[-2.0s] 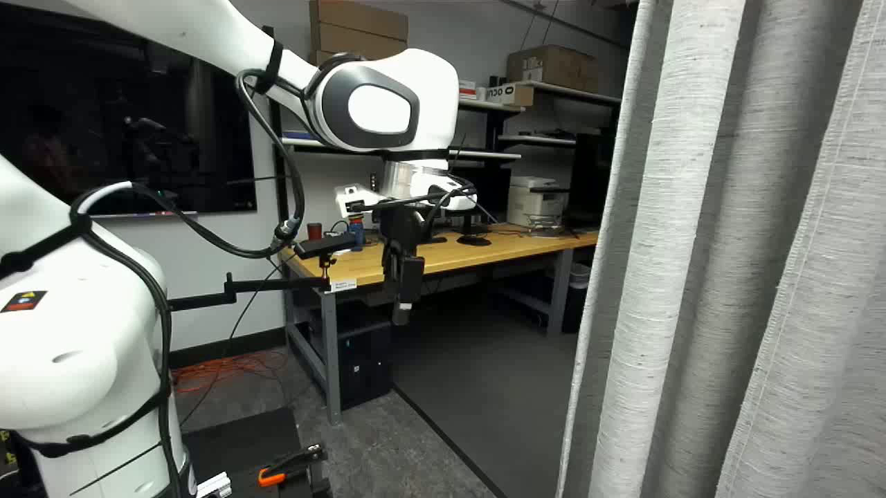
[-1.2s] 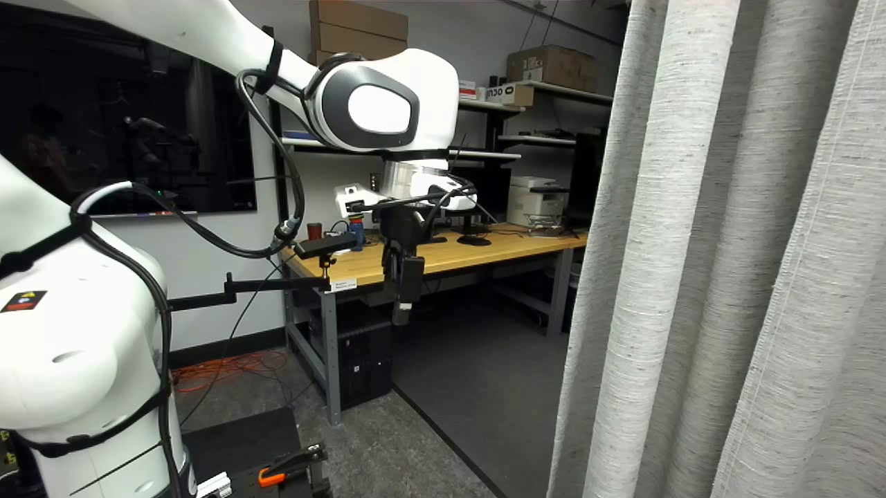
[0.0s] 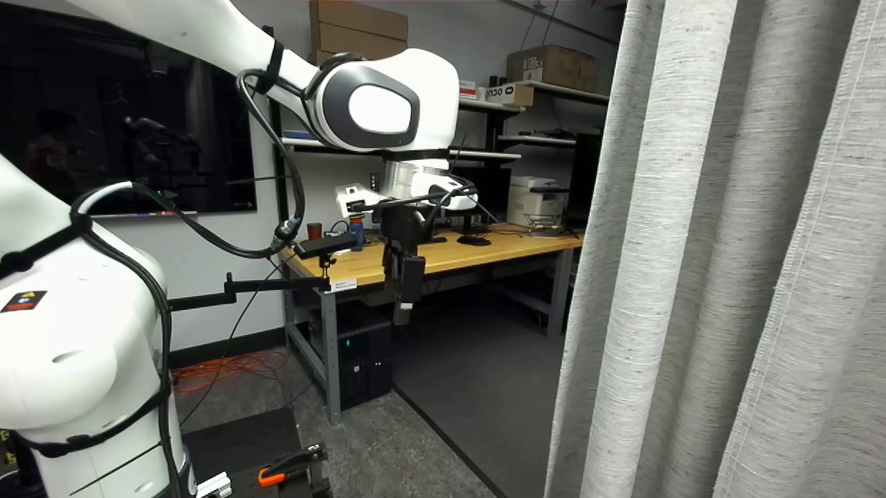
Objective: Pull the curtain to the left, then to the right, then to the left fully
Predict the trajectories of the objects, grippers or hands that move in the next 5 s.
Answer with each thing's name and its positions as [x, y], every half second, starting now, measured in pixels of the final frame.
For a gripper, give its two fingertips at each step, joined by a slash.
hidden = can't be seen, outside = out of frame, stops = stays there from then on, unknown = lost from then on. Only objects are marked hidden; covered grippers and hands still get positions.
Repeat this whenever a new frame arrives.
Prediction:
grey curtain: [734, 259] [738, 259] [739, 259] [735, 259] [734, 259] [735, 259] [737, 259] [738, 259] [730, 259] [711, 258] [693, 256]
black robot gripper: [401, 324]/[395, 306] [436, 309]/[422, 293] [478, 296]/[460, 282] [520, 283]/[497, 272] [563, 253]/[533, 246] [606, 224]/[572, 221] [630, 214]/[591, 212] [634, 217]/[599, 215] [608, 217]/[595, 214] [569, 204]/[562, 203] [527, 190]/[523, 189]

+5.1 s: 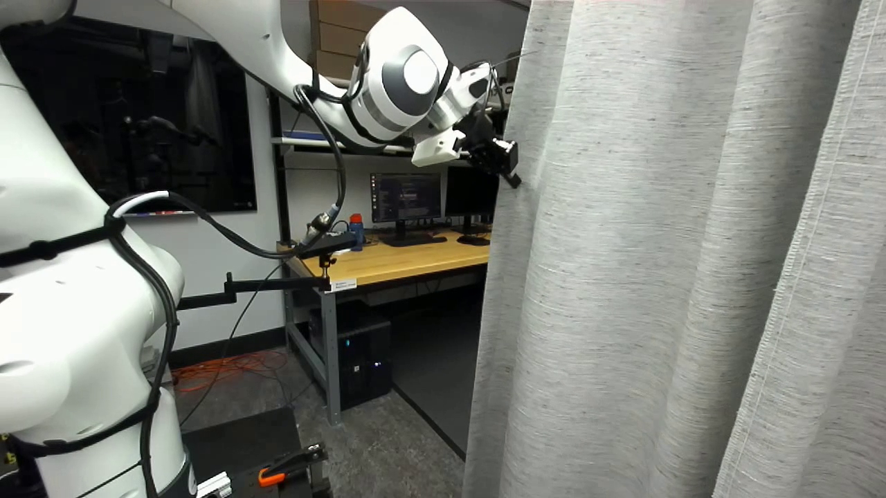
grey curtain: [688, 256] [674, 253] [659, 250] [642, 250] [644, 250] [648, 250] [653, 251] [667, 251] stops
black robot gripper: [516, 185]/[512, 185] [481, 174]/[477, 174] [443, 178]/[439, 178] [412, 184]/[408, 184] [416, 188]/[409, 188] [422, 192]/[413, 192] [427, 200]/[415, 199] [418, 238]/[399, 232] [416, 259]/[394, 253] [420, 266]/[398, 263] [425, 273]/[401, 273]

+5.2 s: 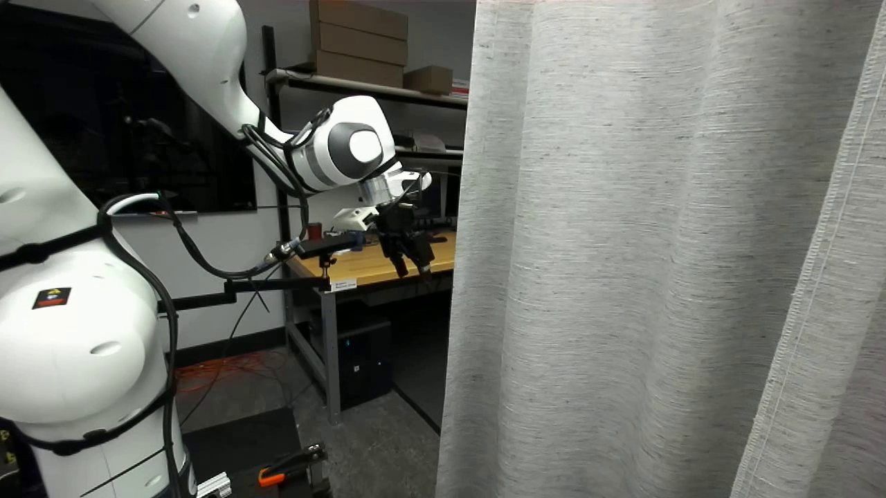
grey curtain: [670, 252] [675, 252] [676, 252] [679, 253] [684, 252] [686, 253] [700, 254] [716, 255] [732, 256] [778, 325] [823, 394]
black robot gripper: [426, 275]/[403, 277] [443, 272]/[418, 269] [478, 247]/[450, 243] [514, 221]/[486, 220] [517, 225]/[500, 223] [512, 228]/[505, 226] [539, 231]/[533, 229] [575, 234]/[569, 232] [611, 237]/[604, 235] outside outside

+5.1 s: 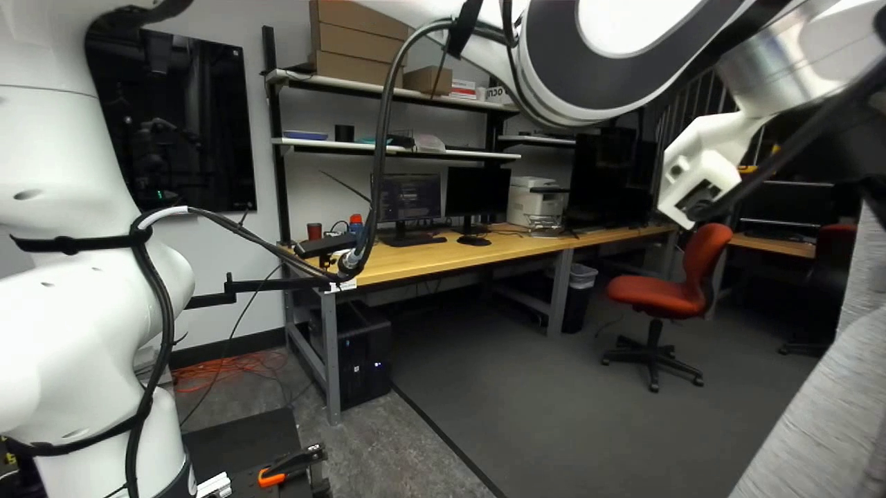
grey curtain: [835, 412] [832, 326] [811, 282] [791, 271] [789, 275] [786, 275] [784, 269] [765, 270] [751, 270] [745, 269] [731, 265]
black robot gripper: outside outside outside outside outside outside [774, 306]/[763, 302] [681, 296]/[674, 292] [635, 291]/[629, 287] [623, 290]/[617, 286] [611, 322]/[602, 313]

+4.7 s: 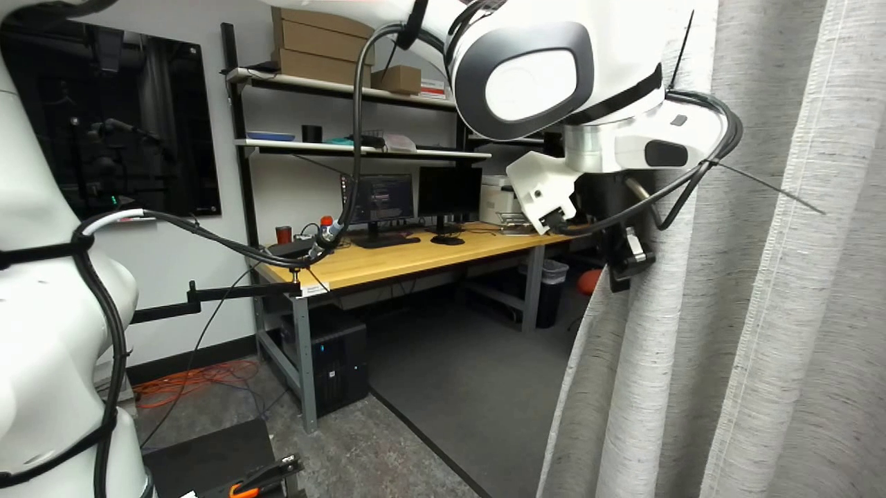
grey curtain: [743, 268] [725, 263] [706, 258] [697, 256] stops
black robot gripper: [620, 290]/[615, 286] [606, 338]/[596, 326] [592, 385]/[577, 365] [566, 394]/[538, 346] [516, 376]/[485, 337] [478, 332]/[447, 307] [497, 302]/[463, 278] [542, 264]/[503, 246] [569, 213]/[525, 203] [590, 174]/[543, 173] [591, 131]/[544, 137]

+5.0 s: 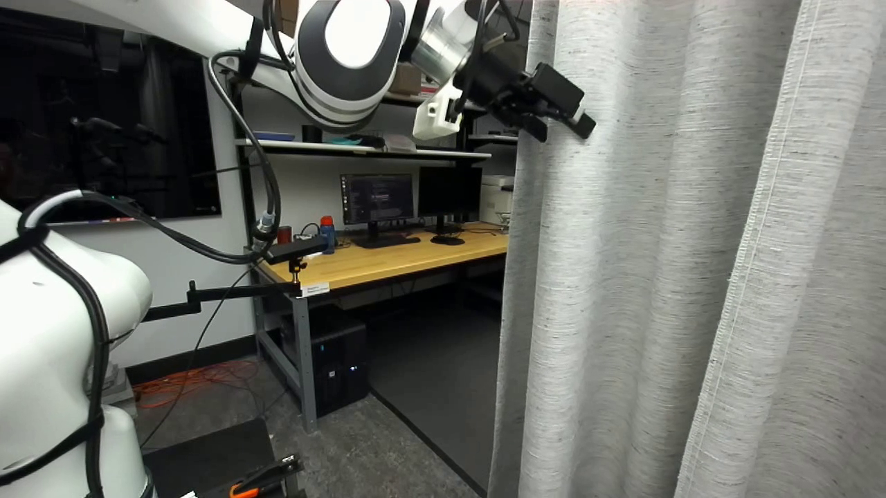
grey curtain: [698, 255] [704, 255] [706, 254] [694, 253] [668, 251] [641, 250] [620, 249] [606, 249] stops
black robot gripper: [591, 131]/[544, 137] [600, 139]/[556, 144] [581, 148]/[552, 149] [536, 149]/[527, 150] [477, 143]/[469, 144] [417, 136]/[411, 138] [372, 137]/[368, 138] [348, 138]/[344, 140] [339, 135]/[335, 137] [332, 135]/[328, 136] [328, 134]/[324, 136]

